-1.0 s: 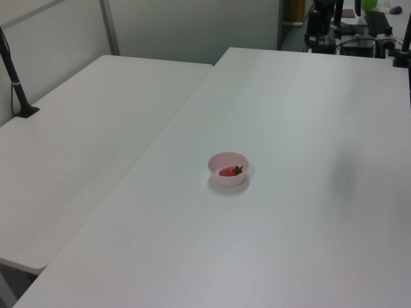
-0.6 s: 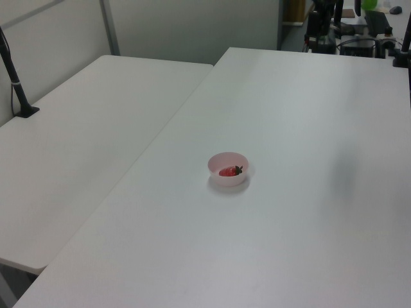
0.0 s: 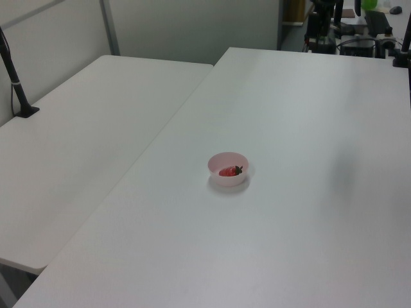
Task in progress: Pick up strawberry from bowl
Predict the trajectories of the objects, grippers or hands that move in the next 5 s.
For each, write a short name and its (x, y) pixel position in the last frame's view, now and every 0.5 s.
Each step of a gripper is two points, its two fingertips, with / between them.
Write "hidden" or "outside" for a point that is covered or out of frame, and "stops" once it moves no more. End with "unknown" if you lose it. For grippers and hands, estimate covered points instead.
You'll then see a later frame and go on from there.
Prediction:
red strawberry: (231, 172) (231, 172) (231, 172) (231, 172) (231, 172) (231, 172) (231, 172) (233, 172) (232, 168) (240, 149) (265, 121)
gripper: (323, 37)/(313, 50) (299, 61)/(291, 75) (269, 104)/(257, 119) (252, 134)/(230, 145) (244, 151)/(223, 159) (241, 161)/(219, 168) (240, 165)/(220, 172) (234, 167)/(223, 171) (232, 166)/(223, 170) (226, 144)/(216, 147) (255, 119)/(247, 125)

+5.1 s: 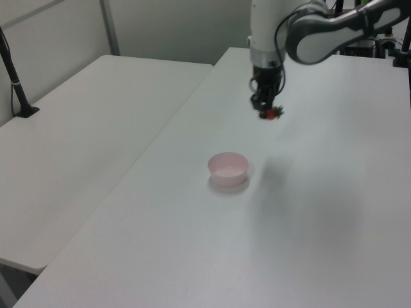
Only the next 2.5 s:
red strawberry: (272, 114) (313, 101) (322, 125) (324, 146) (329, 148) (328, 148)
gripper: (268, 110)/(263, 117) (310, 99)/(308, 106) (317, 123)/(316, 130) (317, 128)/(314, 142) (315, 72)/(306, 87) (330, 27)/(316, 39)

